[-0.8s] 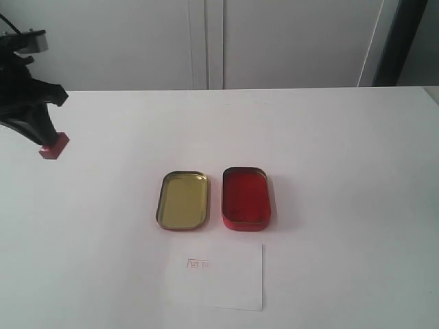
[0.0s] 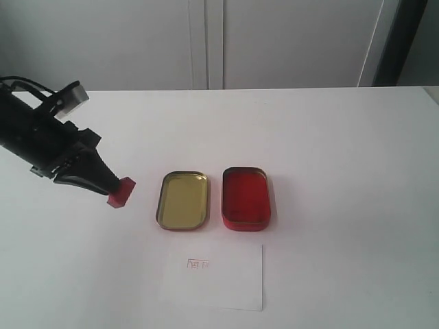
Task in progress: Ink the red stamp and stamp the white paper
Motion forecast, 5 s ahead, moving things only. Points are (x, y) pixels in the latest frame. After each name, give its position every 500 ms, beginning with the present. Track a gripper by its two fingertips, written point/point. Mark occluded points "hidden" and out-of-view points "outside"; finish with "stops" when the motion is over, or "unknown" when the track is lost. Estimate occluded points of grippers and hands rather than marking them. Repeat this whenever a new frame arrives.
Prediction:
red stamp: (115, 189) (121, 223) (141, 236) (139, 236) (135, 237) stops
robot's left gripper: (113, 194)/(120, 191) (119, 228)/(125, 224) (141, 242)/(147, 236) (139, 241)/(145, 236) (131, 249)/(149, 234) (105, 241)/(126, 228) (110, 225)/(112, 224) (109, 223)/(110, 222) (72, 219)/(74, 218) (48, 210)/(51, 210) (48, 209)/(51, 209)

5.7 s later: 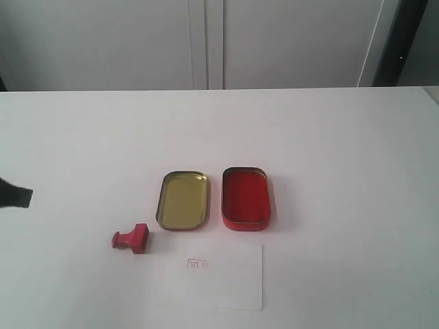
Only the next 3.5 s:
robot's left gripper: (12, 193)/(15, 193) outside outside outside outside outside stops

